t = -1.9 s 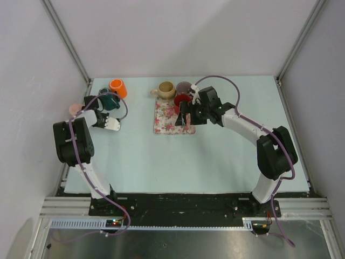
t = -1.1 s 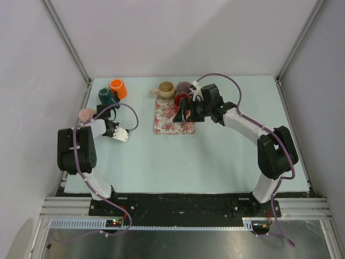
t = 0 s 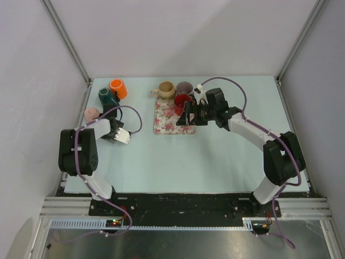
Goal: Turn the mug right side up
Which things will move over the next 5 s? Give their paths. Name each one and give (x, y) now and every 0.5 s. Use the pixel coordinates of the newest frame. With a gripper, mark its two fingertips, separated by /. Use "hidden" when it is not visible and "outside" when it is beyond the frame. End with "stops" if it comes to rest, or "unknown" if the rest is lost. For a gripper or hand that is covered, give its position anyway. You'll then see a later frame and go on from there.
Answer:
pink mug: (92, 115) (92, 115) (96, 123) hidden (98, 123) (108, 114) (132, 103) (154, 104) (169, 108) (184, 115) (187, 118)
robot's left gripper: (104, 123)/(99, 133) (115, 110)/(112, 123) (82, 116)/(96, 112) (91, 135)/(101, 130) (95, 127)/(97, 126) (105, 124)/(106, 123) (136, 112)/(137, 111) (147, 114)/(148, 114) (133, 112)/(146, 111) (112, 114)/(129, 113) (109, 119)/(126, 118)
robot's right gripper: (177, 124)/(189, 123) (176, 122)/(188, 122) (175, 122)/(187, 122) (176, 122)/(189, 121) (177, 123)/(190, 122) (171, 118)/(183, 117) (156, 102)/(163, 107) (154, 98)/(156, 104) (164, 108)/(164, 108) (185, 119)/(185, 118) (188, 125)/(188, 124)

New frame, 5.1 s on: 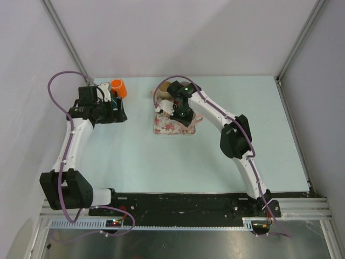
dark green mug: (108, 99) (108, 99) (108, 99) (110, 99) (108, 99) (106, 98) (113, 97) (129, 97) (146, 100) (151, 101) (155, 104)
robot's left gripper: (109, 120)/(126, 118) (101, 122)/(119, 119) (106, 109)/(121, 104) (111, 99)/(119, 96) (102, 106)/(107, 105) (103, 106)/(104, 106) (108, 115)/(109, 115) (130, 111)/(131, 111) (146, 117)/(146, 117) (148, 116)/(149, 116) (153, 121)/(153, 121)
robot's right gripper: (187, 125)/(188, 125) (185, 126)/(188, 115) (183, 114)/(190, 96) (182, 123)/(190, 105) (183, 118)/(192, 100) (182, 120)/(191, 102) (181, 124)/(191, 105) (165, 111)/(177, 92) (160, 103)/(170, 81) (174, 110)/(183, 87) (164, 107)/(171, 89)

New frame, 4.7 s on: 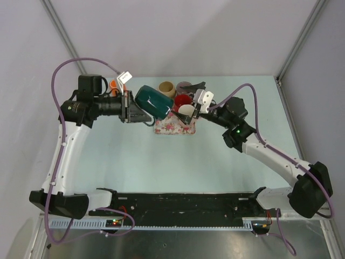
dark green mug: (154, 103) (156, 106) (164, 114) (168, 114) (166, 115) (159, 115) (160, 109) (163, 104) stops
robot's left gripper: (151, 118)/(151, 119) (153, 122)/(154, 122) (132, 102)/(147, 109) (148, 100)/(163, 115) (161, 103)/(169, 112) (162, 105)/(162, 105) (155, 105)/(155, 105) (162, 99)/(162, 99) (151, 92)/(164, 97) (110, 68)/(127, 70) (112, 96)/(124, 98)
robot's right gripper: (170, 109)/(180, 87) (163, 102)/(164, 100) (172, 112)/(174, 111) (177, 120)/(178, 120) (175, 121)/(176, 121) (170, 115)/(176, 118) (175, 109)/(185, 114) (200, 105)/(211, 110) (208, 101)/(218, 106) (210, 107)/(221, 111) (214, 108)/(225, 113)

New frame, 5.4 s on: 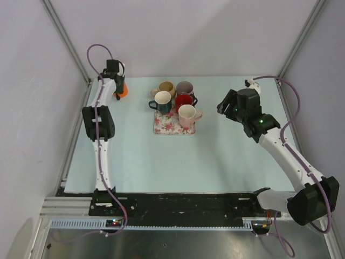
orange mug: (120, 89) (122, 84) (139, 75) (165, 86) (174, 95) (172, 108) (163, 113) (163, 120) stops
robot's left gripper: (115, 93)/(120, 93) (117, 97)/(117, 97) (128, 80)/(128, 80) (158, 98)/(158, 98) (165, 106)/(165, 106) (118, 91)/(136, 94) (100, 111)/(120, 114) (98, 107)/(118, 111) (99, 108)/(119, 112) stops
robot's right gripper: (219, 106)/(230, 111) (217, 104)/(229, 107) (181, 111)/(191, 100) (178, 97)/(189, 84) (183, 88)/(184, 87) (183, 105)/(184, 105) (167, 112)/(168, 112) (174, 124)/(175, 124) (174, 126)/(175, 126) (171, 123)/(174, 123) (162, 116)/(175, 118)

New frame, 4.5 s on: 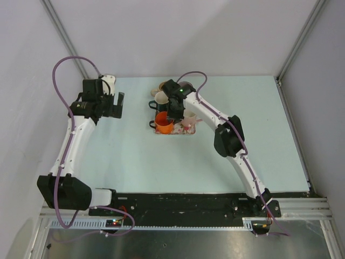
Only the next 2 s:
robot's left gripper: (99, 108)/(119, 112) (102, 108)/(121, 111) (107, 122)/(125, 121) (97, 128)/(117, 129) (103, 143)/(121, 144)
robot's right gripper: (170, 123)/(174, 123) (160, 114)/(176, 116) (216, 110)/(233, 116) (243, 136)/(261, 142) (246, 137)/(263, 144)

